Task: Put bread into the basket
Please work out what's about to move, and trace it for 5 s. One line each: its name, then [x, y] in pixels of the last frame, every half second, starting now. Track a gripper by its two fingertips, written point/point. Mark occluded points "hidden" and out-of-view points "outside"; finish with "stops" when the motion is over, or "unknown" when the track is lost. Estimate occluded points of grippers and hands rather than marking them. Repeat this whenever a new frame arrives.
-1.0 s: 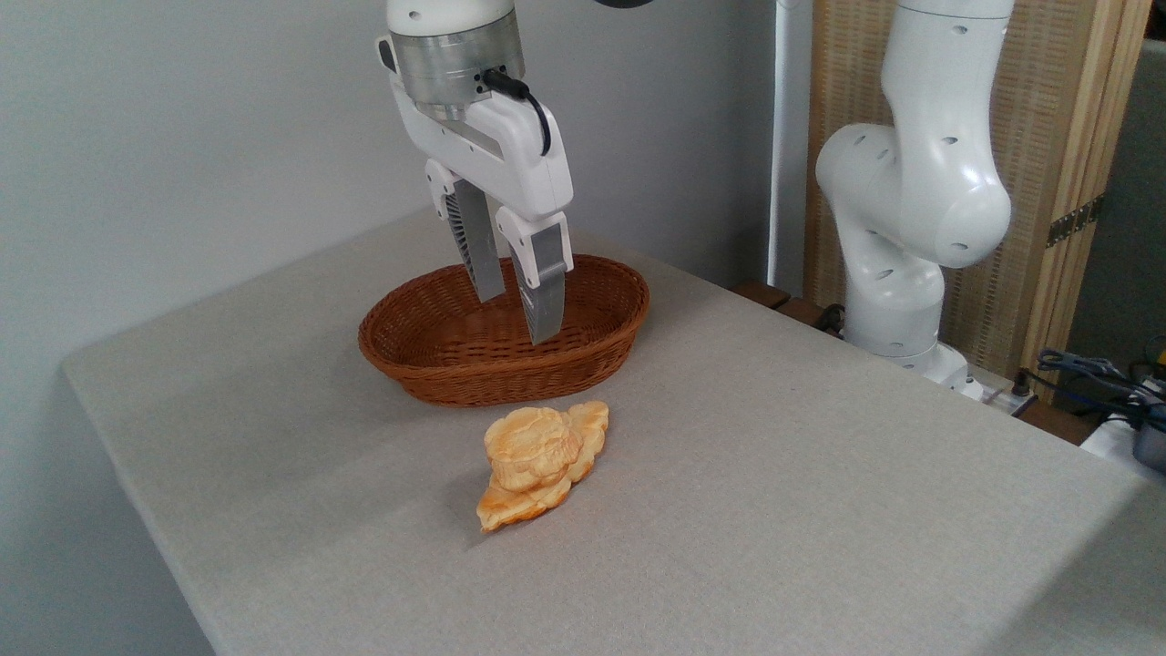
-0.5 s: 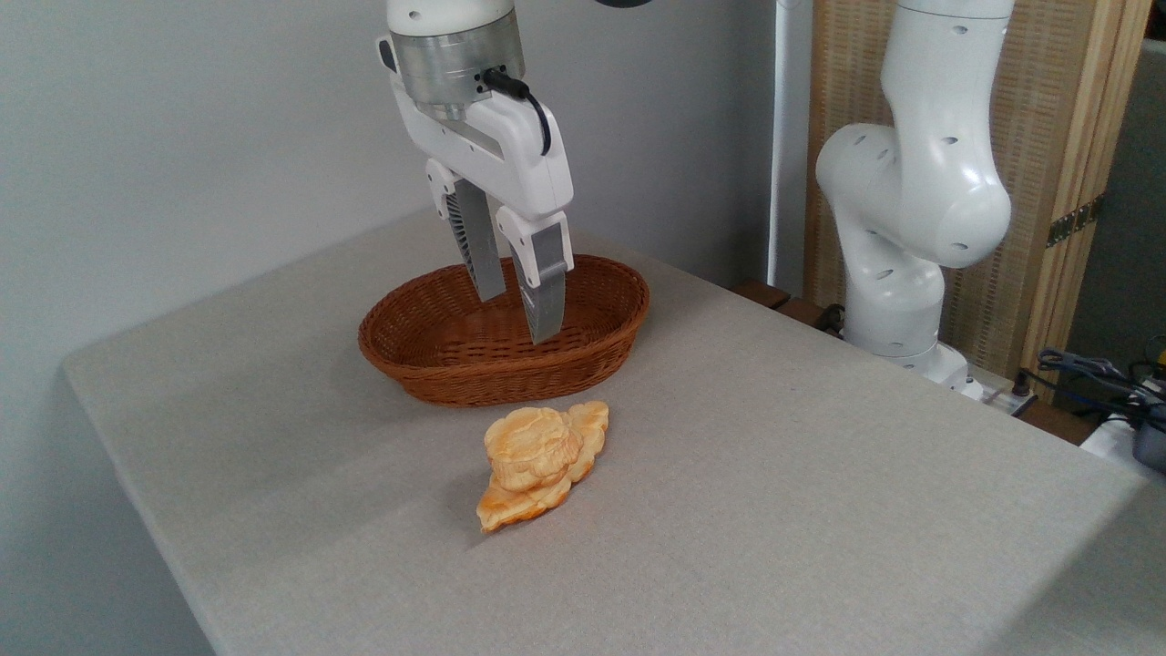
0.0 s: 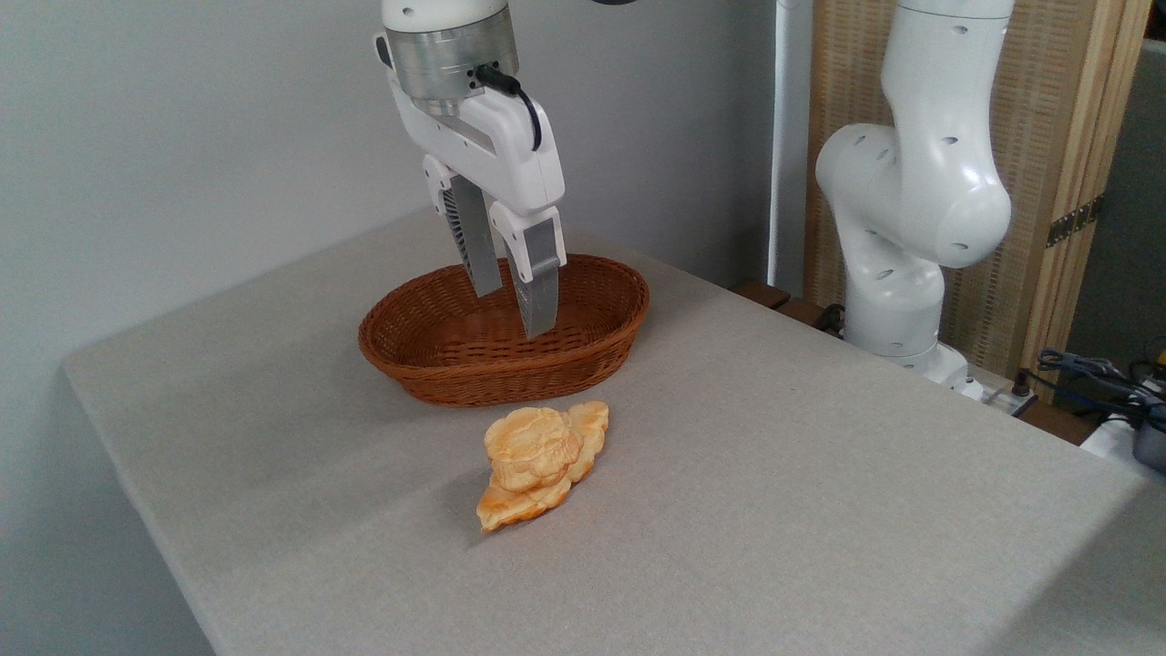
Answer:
round bread roll: [532, 448] [532, 448] [532, 448] [532, 448] [532, 448] [533, 448] [534, 448] [528, 445] [480, 376] [456, 312] [468, 314]
robot gripper: [488, 292]/[539, 333] [492, 299]/[544, 341] [496, 306]/[548, 348] [493, 352]/[542, 395] [491, 399]/[536, 442] [496, 422]/[537, 465] [505, 430]/[544, 471] [508, 433]/[534, 460] [463, 365]/[484, 384] [439, 306]/[459, 323] [444, 303]/[464, 325]

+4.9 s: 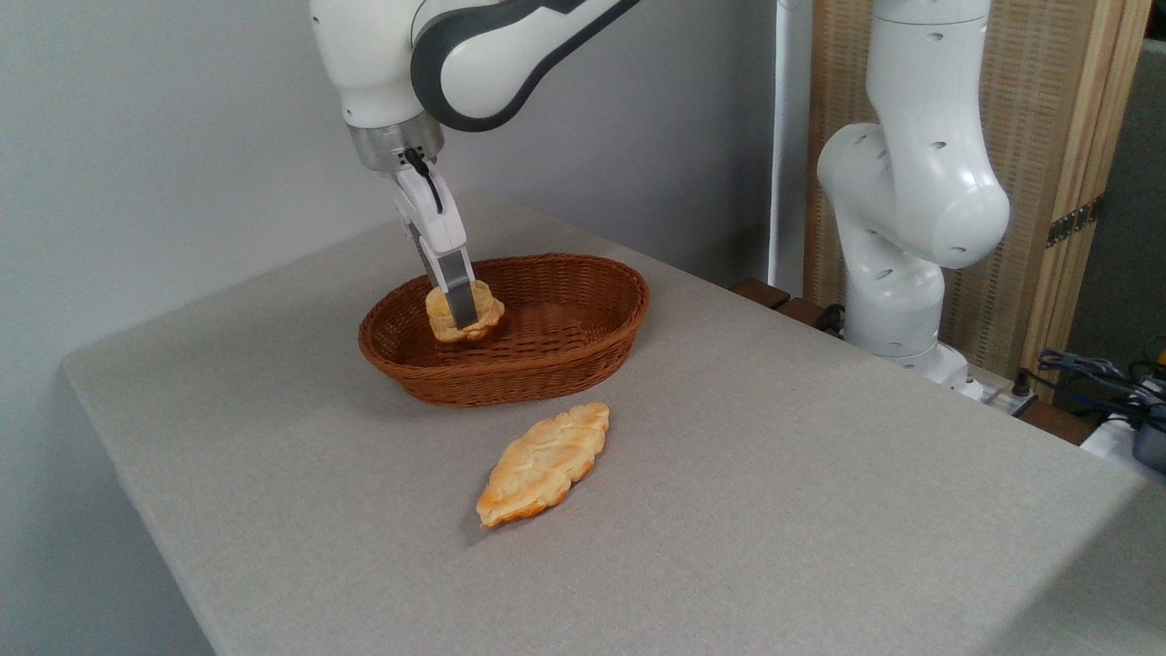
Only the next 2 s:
robot gripper: [448, 306]/[466, 324] [428, 292]/[455, 328] [432, 319]/[474, 358] [439, 331]/[487, 372] [447, 333]/[497, 374]

